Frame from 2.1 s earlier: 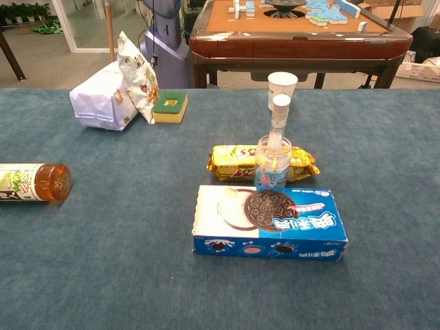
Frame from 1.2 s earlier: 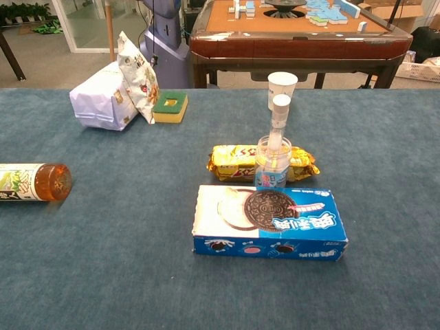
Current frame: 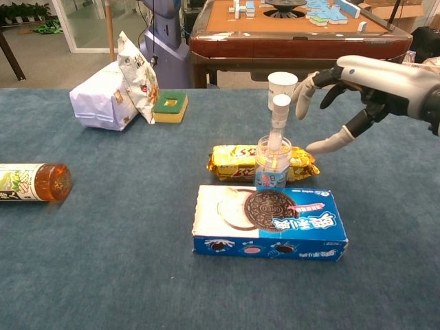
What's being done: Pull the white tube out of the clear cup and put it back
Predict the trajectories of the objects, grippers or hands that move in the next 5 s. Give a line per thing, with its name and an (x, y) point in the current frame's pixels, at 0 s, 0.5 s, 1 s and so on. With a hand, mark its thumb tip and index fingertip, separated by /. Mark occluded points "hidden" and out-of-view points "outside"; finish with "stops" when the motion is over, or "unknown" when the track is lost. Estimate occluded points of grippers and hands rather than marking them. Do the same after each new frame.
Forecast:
clear tube with white cap: (276, 141) (276, 141) (276, 141) (276, 141) (279, 137) (284, 123) (297, 93) (307, 76) (318, 61) (344, 48) (399, 53)
five-fingered robot hand: (307, 149)/(300, 118) (287, 152)/(282, 120) (272, 149)/(271, 125) (270, 146)/(270, 129) (272, 142)/(275, 126) (276, 127)/(281, 110) (289, 96)/(295, 80) (300, 77)/(306, 64) (312, 61)/(318, 48) (339, 43)/(346, 28) (396, 44)/(404, 29)

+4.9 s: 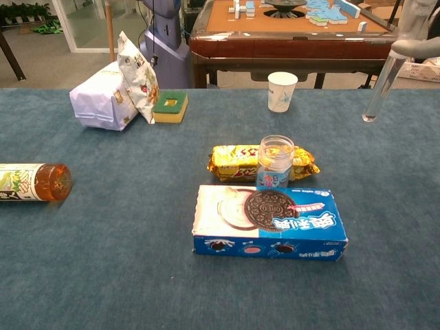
clear tube with white cap: (399, 51) (402, 65) (405, 88) (396, 88) (396, 94) (398, 87) (401, 88) (390, 79) (392, 89) (338, 67) (306, 74)
five-fingered robot hand: (393, 47)/(401, 30) (404, 47)/(411, 34) (400, 82)/(405, 68) (394, 76)/(399, 65) (391, 88)/(396, 76) (391, 82)/(397, 69) (395, 83)/(401, 70) (385, 72)/(392, 61) (384, 86)/(391, 73) (334, 52)/(341, 42) (299, 63)/(306, 52)

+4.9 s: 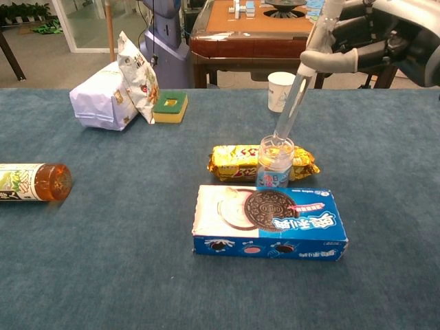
clear tube with white cap: (307, 69) (300, 91) (299, 114) (295, 127) (292, 132) (291, 137) (291, 139) (290, 142) stops
five-fingered robot hand: (301, 58)/(308, 46) (293, 86)/(300, 75) (293, 108)/(299, 97) (288, 124)/(294, 113) (286, 130)/(290, 121) (284, 136)/(287, 128) (284, 137)/(286, 127) (286, 133)/(290, 118) (307, 109)/(311, 91) outside outside

